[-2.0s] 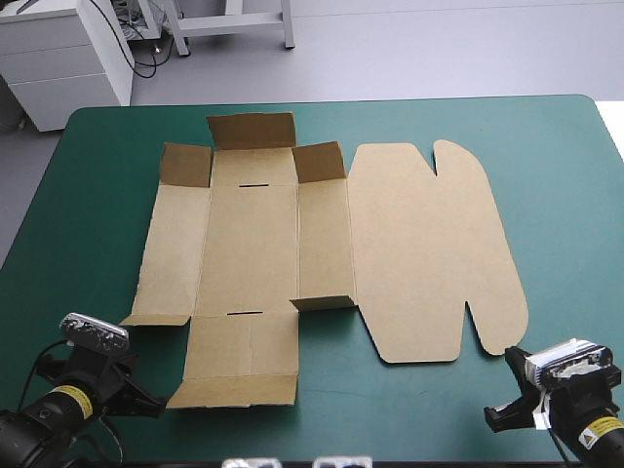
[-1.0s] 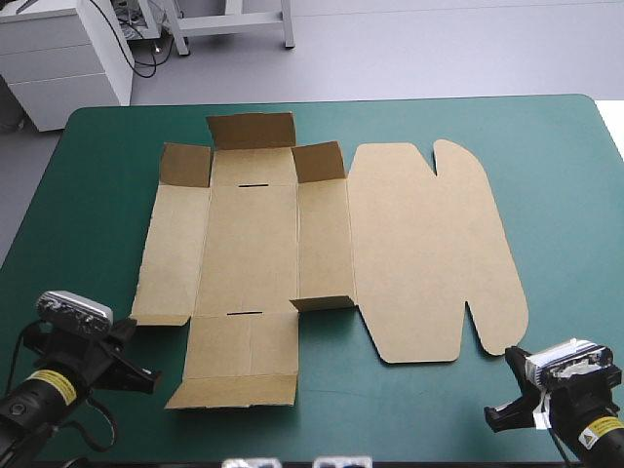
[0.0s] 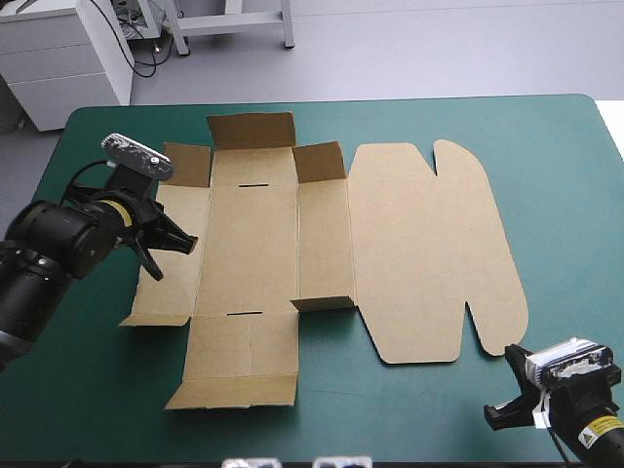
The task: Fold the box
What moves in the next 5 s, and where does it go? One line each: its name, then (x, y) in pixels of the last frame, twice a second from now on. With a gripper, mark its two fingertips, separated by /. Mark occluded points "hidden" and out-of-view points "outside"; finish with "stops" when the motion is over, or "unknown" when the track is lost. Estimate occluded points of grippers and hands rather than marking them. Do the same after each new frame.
brown cardboard box: (327, 255) (327, 255) (327, 255) (327, 255) (327, 255) (327, 255) (330, 254) (340, 254) (340, 255) (349, 223) (344, 233)
left gripper: (159, 209)/(191, 244) (93, 224)/(108, 239) (76, 242)/(92, 243) (89, 262)/(115, 252) (111, 276)/(145, 257) (159, 268)/(191, 254) (176, 268)/(205, 257) (194, 274)/(202, 270) (197, 271)/(202, 268) (205, 207)/(212, 208) (235, 173)/(239, 177)

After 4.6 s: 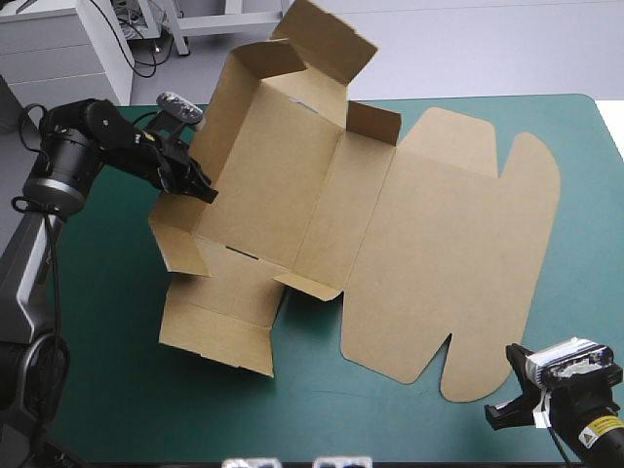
brown cardboard box: (351, 217) (342, 236) (334, 255) (350, 246) (340, 264) (339, 270) stops
left gripper: (207, 196)/(214, 198) (239, 169)/(244, 173) (272, 142)/(274, 149) (291, 125)/(293, 132) (295, 145)/(296, 151) (299, 149)/(299, 156) (296, 149)/(297, 156) (295, 149)/(296, 156) (293, 148)/(294, 155) stops
right gripper: (487, 409)/(509, 348) (487, 409)/(509, 348) (487, 409)/(509, 348) (487, 409)/(509, 348) (487, 405)/(510, 344) (486, 357)/(510, 299) (467, 196)/(495, 152) (428, 123)/(465, 101) (420, 137)/(455, 126) (419, 168)/(452, 166) (430, 207)/(455, 190)

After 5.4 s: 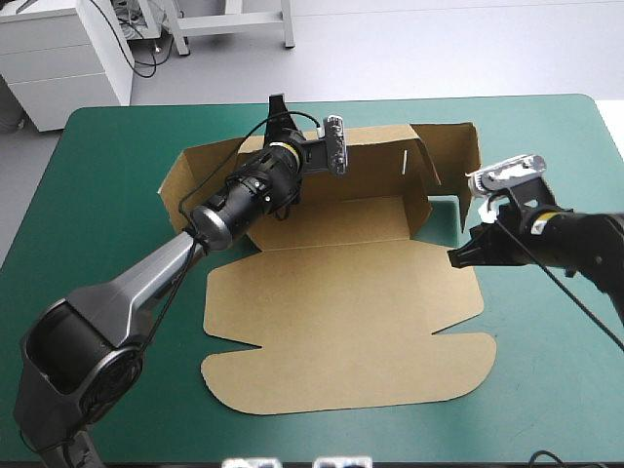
brown cardboard box: (335, 268) (335, 268) (335, 268) (335, 268) (335, 268) (336, 269) (336, 270) (336, 274) (335, 288) (334, 301) (339, 311)
left gripper: (291, 147)/(292, 154) (291, 147)/(292, 154) (291, 147)/(292, 154) (291, 147)/(292, 154) (291, 147)/(292, 154) (291, 150)/(292, 157) (291, 153)/(292, 160) (291, 158)/(292, 165) (288, 169)/(289, 176) (286, 179)/(287, 187) (288, 187)/(289, 194)
right gripper: (450, 257)/(473, 232) (455, 231)/(479, 194) (435, 164)/(454, 137) (410, 149)/(437, 142) (414, 173)/(444, 171) (441, 231)/(468, 209) (471, 295)/(495, 247) (494, 343)/(515, 276) stops

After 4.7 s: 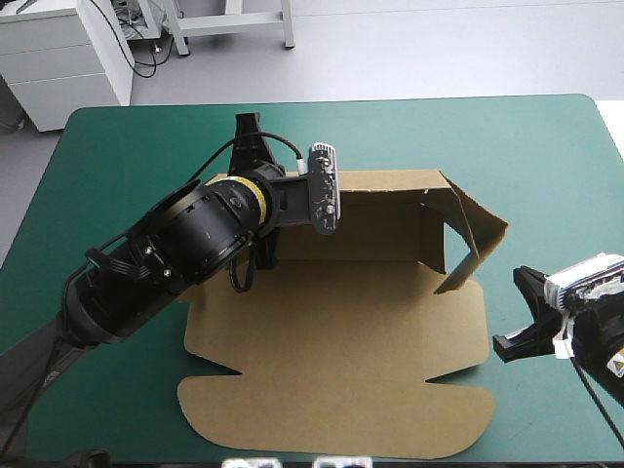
brown cardboard box: (333, 306) (342, 314) (350, 322) (345, 338) (341, 333) (338, 328) stops
left gripper: (285, 183)/(286, 191) (290, 189)/(291, 196) (295, 194)/(296, 202) (296, 218)/(297, 226) (290, 211)/(291, 219) (287, 200)/(288, 207) (286, 195)/(287, 202) stops
right gripper: (495, 341)/(517, 273) (495, 341)/(517, 272) (495, 340)/(518, 271) (495, 339)/(518, 270) (495, 339)/(518, 270) (492, 333)/(513, 270) (484, 296)/(507, 242) (477, 244)/(502, 198) (433, 154)/(471, 134) (411, 149)/(439, 151) (409, 173)/(437, 181)

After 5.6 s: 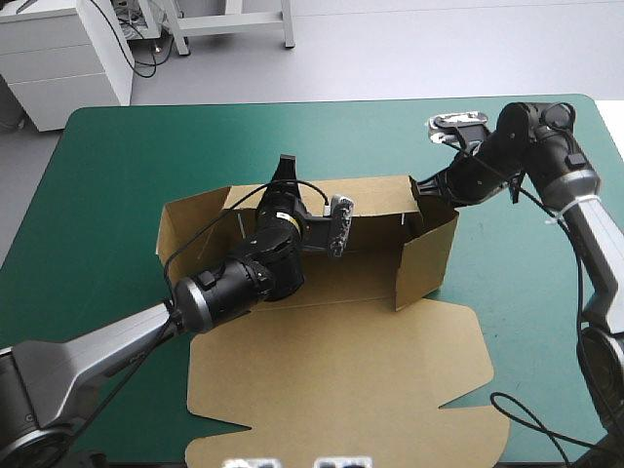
brown cardboard box: (333, 326) (331, 327) (330, 328) (325, 330) (325, 331) (325, 330) (326, 328) (328, 327) (335, 334) (343, 341) (342, 341)
left gripper: (287, 193)/(288, 200) (287, 193)/(288, 200) (287, 193)/(288, 200) (287, 193)/(288, 200) (288, 193)/(289, 200) (288, 193)/(289, 200) (287, 193)/(288, 200) (285, 197)/(286, 204) (285, 208)/(286, 216) (300, 222)/(298, 253) (295, 205)/(301, 276)
right gripper: (414, 196)/(441, 200) (412, 238)/(432, 225) (412, 281)/(419, 246) (414, 294)/(404, 259) (410, 306)/(391, 274) (402, 287)/(389, 253) (391, 273)/(390, 241) (392, 263)/(401, 233) stops

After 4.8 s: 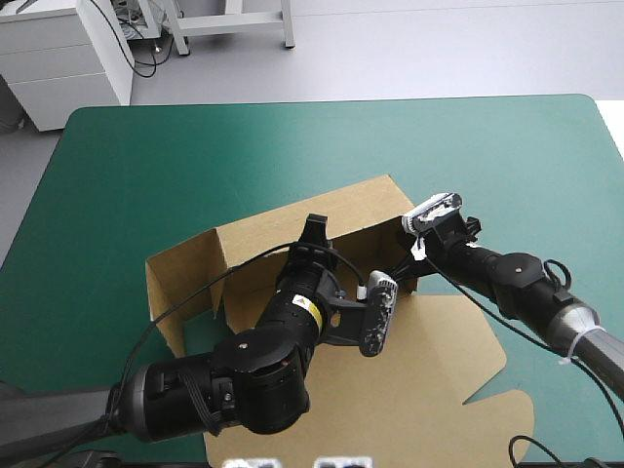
left gripper: (314, 227)/(309, 280) (276, 183)/(292, 271) (168, 151)/(197, 208) (91, 141)/(127, 168) (91, 145)/(126, 171) (91, 147)/(126, 174) (93, 147)/(128, 173) (95, 146)/(130, 173) (95, 146)/(130, 173) (90, 148)/(125, 174) (86, 149)/(122, 175)
right gripper: (390, 263)/(398, 235) (390, 263)/(398, 235) (390, 263)/(398, 235) (390, 263)/(398, 235) (402, 265)/(408, 239) (410, 255)/(417, 234) (404, 255)/(417, 245) (390, 229)/(402, 223) (382, 221)/(399, 215) (382, 233)/(400, 225) (385, 248)/(402, 239)

